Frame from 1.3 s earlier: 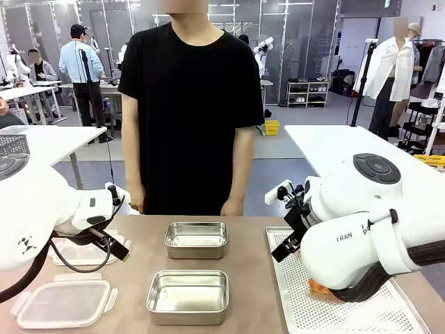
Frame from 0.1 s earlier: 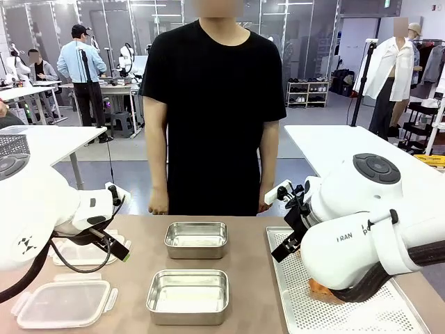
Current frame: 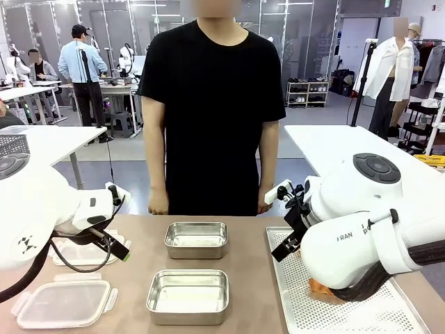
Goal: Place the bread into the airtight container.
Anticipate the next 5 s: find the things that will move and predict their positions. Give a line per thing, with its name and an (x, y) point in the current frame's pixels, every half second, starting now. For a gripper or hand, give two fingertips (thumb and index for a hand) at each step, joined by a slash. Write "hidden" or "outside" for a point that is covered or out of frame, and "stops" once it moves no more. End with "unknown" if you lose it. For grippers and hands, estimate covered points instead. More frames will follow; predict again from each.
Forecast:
hand on the left: (166, 212)/(162, 218) (161, 212)/(158, 218) (157, 212)/(154, 219) (154, 212)/(151, 219) (161, 212)/(157, 219) (166, 212)/(163, 219) (174, 212)/(171, 219) (180, 212)/(177, 218) (175, 211)/(172, 217) (170, 212)/(167, 217) (163, 212)/(159, 217)
hand on the right: (259, 210)/(262, 214) (249, 211)/(253, 216) (240, 212)/(244, 217) (233, 212)/(238, 218) (237, 212)/(241, 218) (241, 212)/(246, 219) (248, 212)/(253, 218) (255, 211)/(260, 217) (252, 212)/(257, 218) (251, 213)/(256, 219) (244, 213)/(248, 219)
robot's left gripper: (130, 259)/(108, 244) (119, 202)/(97, 191) (33, 94)/(10, 92) outside outside stops
robot's right gripper: (300, 239)/(277, 257) (321, 181)/(297, 196) (404, 104)/(384, 118) outside outside outside outside (405, 125)/(421, 153) (362, 183)/(378, 212) (351, 222)/(364, 253) (345, 238)/(356, 266)

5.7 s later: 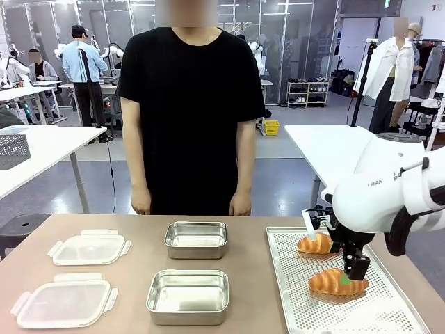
large croissant: (338, 282) (338, 282) (338, 282) (338, 281) (337, 280) (338, 278) (329, 247) (296, 232) (242, 246) (206, 266) (189, 276)
hand on the left: (149, 212)/(147, 218) (152, 212)/(149, 219) (158, 212)/(155, 219) stops
robot's right gripper: (334, 254)/(344, 282) (331, 264)/(339, 291) (329, 268)/(338, 295) (329, 269)/(337, 296) (331, 273)/(336, 292) (332, 273)/(337, 289) (325, 240)/(330, 257) (294, 218)/(296, 237) (241, 235)/(241, 256) (204, 259)/(201, 281) (188, 268)/(185, 289)

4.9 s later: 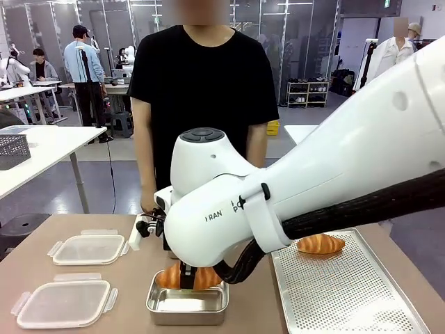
large croissant: (189, 276) (190, 274) (189, 279) (190, 293) (191, 301) stops
hand on the left: (159, 210)/(156, 217) (159, 210)/(156, 217) (160, 210)/(156, 217) (161, 210)/(157, 217) (162, 209)/(158, 216) (162, 209)/(159, 216) (163, 209)/(160, 216) (164, 210)/(161, 217) (168, 211)/(165, 217) (176, 209)/(172, 216) (176, 205)/(173, 211)
hand on the right: (236, 214)/(241, 220) (238, 214)/(243, 220) (238, 214)/(243, 220) (238, 214)/(243, 220) (238, 214)/(243, 220) (240, 214)/(244, 220) (241, 214)/(246, 220) (244, 214)/(249, 220) (249, 214)/(253, 220) (258, 214)/(262, 221) (263, 214)/(267, 221)
robot's right gripper: (189, 268)/(186, 289) (190, 266)/(187, 286) (189, 269)/(184, 294) (191, 267)/(182, 298) (190, 263)/(182, 294) (191, 265)/(182, 296) (191, 265)/(182, 296) (193, 261)/(184, 290) (243, 205)/(230, 226) (348, 175)/(332, 190) (398, 206)/(381, 218)

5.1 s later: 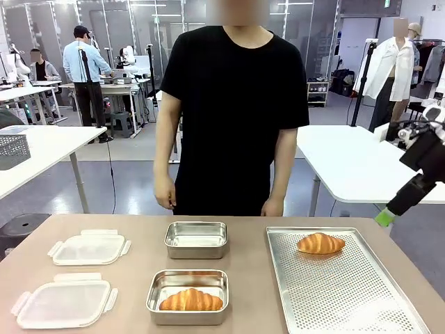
large clear plastic lid: (65, 303) (65, 303) (63, 305) (116, 268) (169, 232) (186, 289) stops
hand on the left: (174, 204)/(171, 209) (106, 224)/(97, 233) (93, 271)/(86, 282) (128, 249)/(121, 261) (162, 227)/(156, 240) (152, 288)/(138, 303) (156, 288)/(138, 303) (186, 262)/(193, 302) (188, 265)/(194, 305) (189, 270)/(165, 309) (176, 288)/(154, 310)
hand on the right: (262, 214)/(266, 221) (249, 214)/(253, 220) (232, 205)/(236, 210) (218, 217)/(222, 225) (204, 228)/(207, 240) (220, 294)/(235, 296) (221, 296)/(235, 303) (196, 262)/(188, 305) (198, 261)/(181, 306) (198, 262)/(197, 306) (209, 283)/(208, 313)
robot's right gripper: (396, 208)/(380, 222) (391, 210)/(375, 224) (356, 197)/(346, 211) (317, 192)/(309, 203) (288, 193)/(281, 206) (351, 171)/(344, 182) outside outside outside stops

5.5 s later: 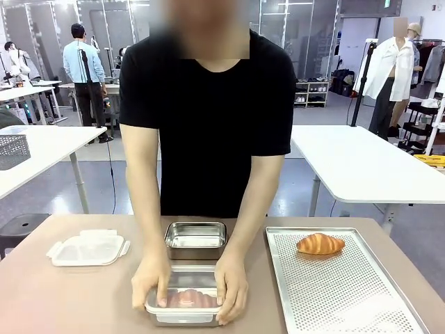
hand on the left: (162, 305)/(143, 311) (163, 304)/(144, 314) (192, 262)/(203, 307) (202, 261)/(196, 309) (163, 299)/(176, 322) (152, 272)/(166, 286) (151, 225)/(160, 236) (158, 189)/(161, 196) (149, 205)/(145, 212) (227, 198)/(227, 207) (198, 200)/(197, 208)
hand on the right: (220, 303)/(218, 319) (220, 303)/(219, 319) (220, 303)/(215, 318) (220, 302)/(214, 321) (222, 301)/(215, 319) (235, 270)/(228, 283) (253, 230)/(245, 239) (262, 200)/(255, 206) (260, 192)/(263, 199) (265, 206)/(267, 213) (250, 208)/(253, 214)
robot's right gripper: outside outside outside outside outside outside outside outside outside (434, 175)/(426, 194) (360, 189)/(359, 216)

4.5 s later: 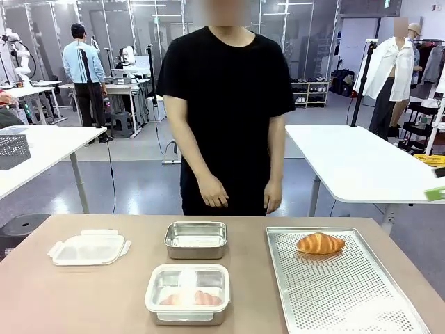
hand on the left: (227, 198)/(227, 207) (198, 200)/(197, 208) (168, 203)/(166, 210) (161, 205)/(159, 211) (168, 206)/(165, 213) (172, 207)/(170, 213) stops
hand on the right: (265, 206)/(267, 213) (250, 208)/(253, 214) (235, 210)/(239, 215) (234, 211)/(238, 216) (242, 211)/(247, 216) stops
robot's right gripper: (434, 175)/(426, 194) (360, 189)/(359, 216) (338, 209)/(343, 235) (328, 222)/(334, 245) (328, 221)/(334, 244) (321, 220)/(329, 243) (312, 223)/(322, 243) (317, 231)/(325, 250) (317, 234)/(325, 253) (316, 237)/(323, 255) (316, 240)/(321, 251)

